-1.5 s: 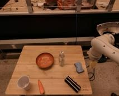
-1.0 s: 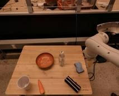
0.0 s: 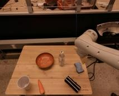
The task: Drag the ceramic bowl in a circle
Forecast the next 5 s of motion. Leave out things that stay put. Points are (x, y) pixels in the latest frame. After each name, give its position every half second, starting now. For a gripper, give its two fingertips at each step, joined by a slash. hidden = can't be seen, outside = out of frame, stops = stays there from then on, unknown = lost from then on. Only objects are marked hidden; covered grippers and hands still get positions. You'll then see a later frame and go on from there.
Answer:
clear plastic bottle: (62, 59) (62, 59) (62, 59) (62, 59) (62, 59) (62, 59) (62, 59) (62, 59) (61, 58) (60, 57) (58, 56)
robot's right gripper: (83, 64)/(75, 52) (79, 62)/(69, 51) (75, 61)/(64, 51) (72, 59)/(61, 51) (70, 57)/(57, 50) (67, 55)/(54, 50) (65, 55)/(52, 50) (63, 54)/(51, 50) (62, 54)/(49, 51) (60, 55)/(48, 52) (59, 56)/(48, 53)

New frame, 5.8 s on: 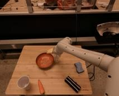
orange ceramic bowl: (45, 61) (45, 61) (45, 61) (45, 61) (45, 61) (45, 61) (45, 61) (45, 61) (45, 62) (46, 63) (48, 64)
robot's right gripper: (58, 57)/(47, 55) (58, 57)/(47, 55) (59, 58)/(48, 55) (58, 59)/(48, 57) (58, 60)/(48, 58) (58, 61)/(48, 60) (59, 63)/(48, 61) (58, 63)/(49, 63) (55, 63)/(51, 63) (56, 64)/(55, 64) (57, 65)/(56, 65)

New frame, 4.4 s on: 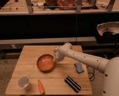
orange ceramic bowl: (46, 63) (48, 64) (49, 66) (49, 69) (48, 72) (45, 75) (42, 77) (40, 76) (41, 72) (44, 70) (45, 70)
orange carrot: (41, 87) (41, 87) (41, 87) (41, 87) (41, 87) (40, 88) (39, 90) stops
robot's right gripper: (55, 63)/(54, 63) (56, 64)/(56, 64) (58, 66)/(58, 66) (60, 67)/(59, 67) (58, 70)/(57, 70) (55, 73)/(54, 74) (51, 74)/(50, 74) (49, 73)/(48, 73) (49, 71)/(49, 71) (53, 69)/(53, 69) (55, 69)/(54, 69)

